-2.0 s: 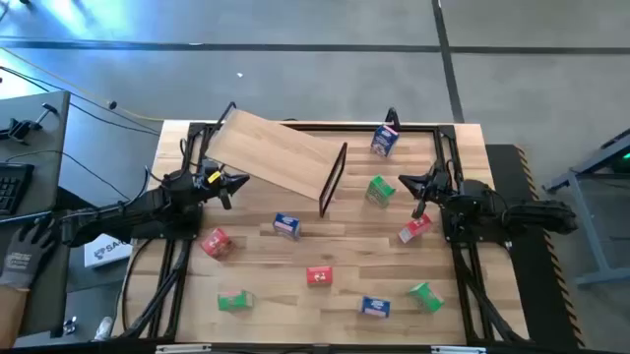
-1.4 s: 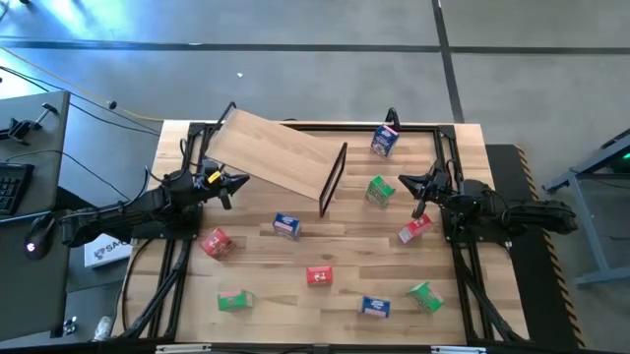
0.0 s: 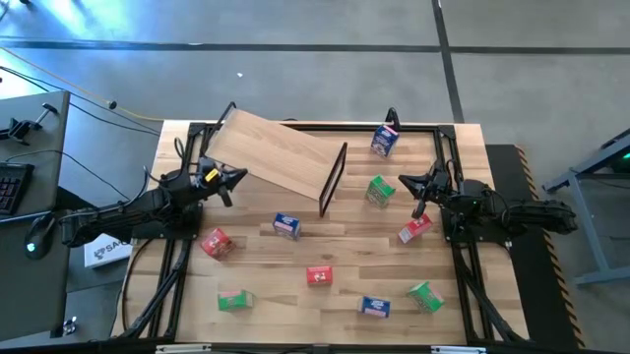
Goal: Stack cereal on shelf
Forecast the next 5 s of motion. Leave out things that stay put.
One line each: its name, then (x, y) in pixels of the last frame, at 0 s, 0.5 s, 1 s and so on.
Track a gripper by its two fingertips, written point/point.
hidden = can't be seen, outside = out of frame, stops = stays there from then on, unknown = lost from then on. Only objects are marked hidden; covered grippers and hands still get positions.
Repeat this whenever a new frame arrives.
red cereal box: (218, 244) (218, 244) (218, 244) (218, 244) (218, 244) (218, 244) (218, 244) (219, 240) (225, 222) (232, 204) (250, 167)
robot's left gripper: (247, 171)/(247, 171) (239, 157)/(239, 157) (239, 174)/(239, 175) (257, 187)/(257, 187) (230, 220)/(233, 224) (212, 229)/(222, 242) (208, 232)/(222, 246) (207, 233)/(219, 246) (217, 238)/(223, 245) (226, 214)/(229, 220) (243, 148)/(245, 154)

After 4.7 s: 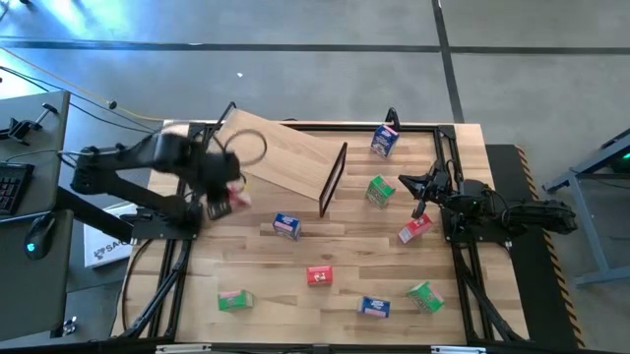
red cereal box: (234, 197) (261, 147) (277, 119) (278, 123) (277, 124) (273, 123) (270, 122) stops
robot's left gripper: (226, 190)/(228, 196) (258, 127)/(258, 133) (268, 117)/(267, 123) (270, 121)/(269, 127) (268, 118)/(267, 124) (266, 119)/(265, 129) (263, 120)/(262, 130) (262, 113)/(261, 128) (257, 104)/(258, 118) (239, 116)/(241, 118) (249, 107)/(250, 108)

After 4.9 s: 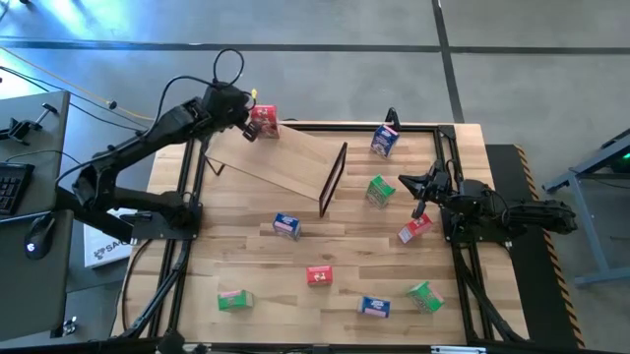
robot's left gripper: (248, 109)/(249, 110) (253, 101)/(254, 102) (252, 125)/(253, 126) (284, 135)/(285, 135) (278, 127)/(279, 127) (254, 140)/(255, 140) (257, 128)/(258, 128) (256, 124)/(257, 125) (255, 134)/(256, 135) (272, 161)/(272, 162) (272, 169)/(273, 170)
robot's right gripper: (399, 177)/(399, 177) (399, 177)/(399, 177) (399, 177)/(399, 177) (399, 177)/(399, 177) (399, 177)/(399, 177) (399, 177)/(399, 177) (399, 177)/(399, 177) (399, 177)/(399, 177) (399, 177)/(399, 177) (399, 177)/(399, 177) (412, 164)/(412, 164)

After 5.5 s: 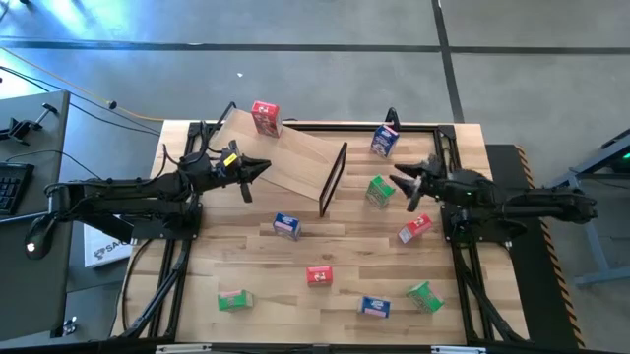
green cereal box: (380, 191) (380, 191) (380, 191) (377, 188) (370, 180) (363, 172) (320, 132) (305, 134) stops
robot's right gripper: (389, 175)/(394, 166) (377, 182)/(390, 172) (376, 195)/(391, 184) (372, 200)/(384, 193) (373, 200)/(381, 195) (367, 176)/(373, 168) (324, 137)/(327, 127) (313, 140)/(314, 130) (308, 137)/(311, 125) (308, 129)/(312, 113) (328, 133)/(329, 129)

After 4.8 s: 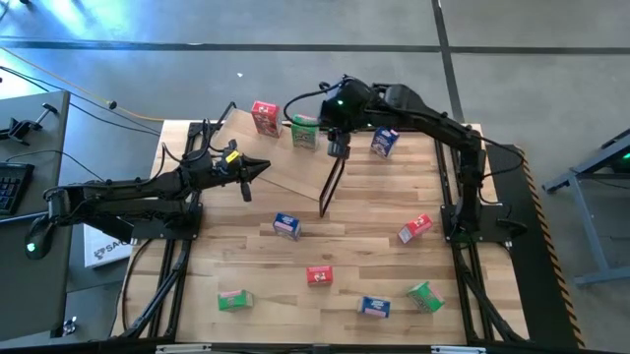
robot's right gripper: (326, 131)/(329, 120) (324, 143)/(324, 142) (316, 143)/(316, 143) (311, 138)/(311, 138) (311, 134)/(311, 134) (319, 133)/(319, 133) (314, 130)/(314, 130) (315, 126)/(315, 126) (321, 124)/(321, 124) (320, 119)/(320, 119) (319, 114)/(319, 114)

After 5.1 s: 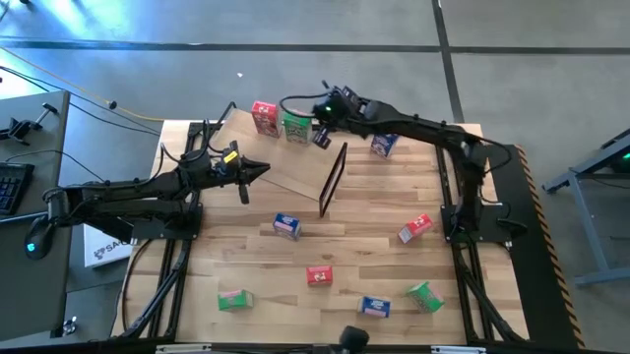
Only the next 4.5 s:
blue cereal box: (384, 141) (384, 141) (384, 141) (384, 141) (384, 141) (384, 141) (380, 141) (371, 130) (349, 130) (335, 135)
robot's right gripper: (322, 115)/(322, 115) (366, 115)/(366, 115) (379, 146)/(387, 136) (383, 139)/(394, 128) (385, 138)/(396, 128) (383, 144)/(392, 135) (380, 146)/(386, 140) (372, 134)/(378, 127) (350, 128)/(355, 120) (337, 141)/(341, 132)

